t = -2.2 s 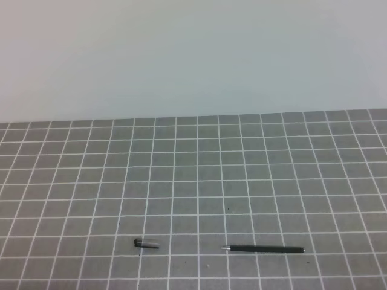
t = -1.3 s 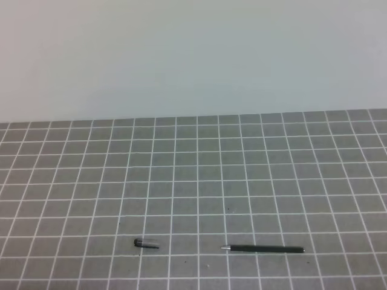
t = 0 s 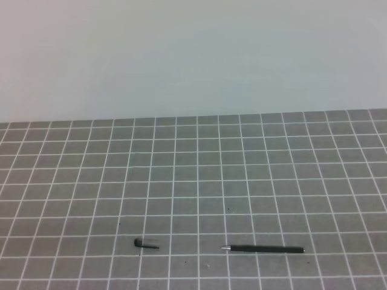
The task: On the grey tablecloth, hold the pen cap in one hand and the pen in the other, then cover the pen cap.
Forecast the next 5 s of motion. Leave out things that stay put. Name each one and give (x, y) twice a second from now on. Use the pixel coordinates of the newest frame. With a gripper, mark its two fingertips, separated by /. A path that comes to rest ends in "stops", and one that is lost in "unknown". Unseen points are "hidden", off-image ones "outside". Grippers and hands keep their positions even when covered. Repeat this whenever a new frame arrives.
black pen: (263, 249) (263, 249) (263, 249) (263, 249) (263, 249) (263, 249) (263, 249) (271, 227) (281, 198) (291, 186) (293, 181)
left gripper: outside outside outside (51, 281)/(53, 243) (60, 276)/(69, 239) (63, 264)/(75, 230) (67, 251)/(82, 221) (83, 249)/(100, 226) (104, 269)/(127, 248) (117, 271)/(135, 251) (127, 268)/(142, 255)
right gripper: outside outside outside outside (360, 247)/(342, 231) (327, 253)/(321, 237) (294, 258)/(299, 243) (294, 240)/(303, 229) (293, 219)/(308, 210) (300, 209)/(317, 200) (301, 205)/(319, 196)

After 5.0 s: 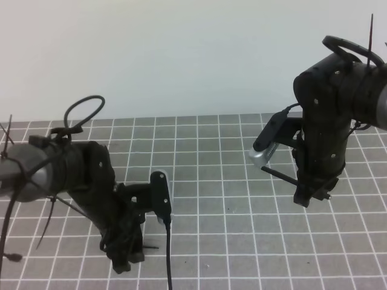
black pen: (293, 181) (287, 181) (263, 194) (236, 241) (231, 273) (235, 278) (239, 283) (241, 286) (239, 287) (243, 287) (250, 286)
clear and black pen cap: (146, 243) (148, 243) hidden hidden hidden hidden hidden hidden hidden hidden (218, 260)
left gripper: (127, 268)/(142, 255) (128, 266)/(143, 246) (114, 235)/(132, 210) (130, 233)/(148, 205) (151, 247)/(166, 222) (156, 251)/(169, 229) (161, 255)/(172, 237) (168, 259)/(178, 242) (174, 262)/(185, 246) (185, 261)/(195, 246) (199, 259)/(209, 244)
right gripper: (301, 205)/(319, 196) (295, 204)/(314, 197) (280, 218)/(293, 210) (265, 264)/(275, 259) (265, 289)/(276, 289) (272, 289)/(283, 289) (280, 289)/(290, 289) (283, 289)/(292, 289) (281, 289)/(291, 289) (282, 289)/(291, 289) (284, 289)/(294, 289)

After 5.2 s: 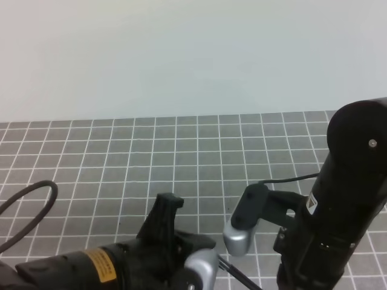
black pen: (253, 286) (242, 201) (268, 205) (266, 216) (264, 223) stops
clear and black pen cap: (218, 260) (216, 172) (258, 175) (255, 188) (254, 196) stops
left gripper: (204, 258)/(214, 243) (166, 266)/(175, 228) (133, 246)/(133, 187) (115, 246)/(119, 179) (67, 261)/(80, 196) (6, 287)/(20, 246) (0, 289)/(8, 265) outside outside outside outside
right gripper: (285, 289)/(295, 289) (267, 248)/(275, 236) (277, 236)/(255, 216) (278, 226)/(259, 204) (301, 224)/(288, 204) outside outside outside outside outside outside

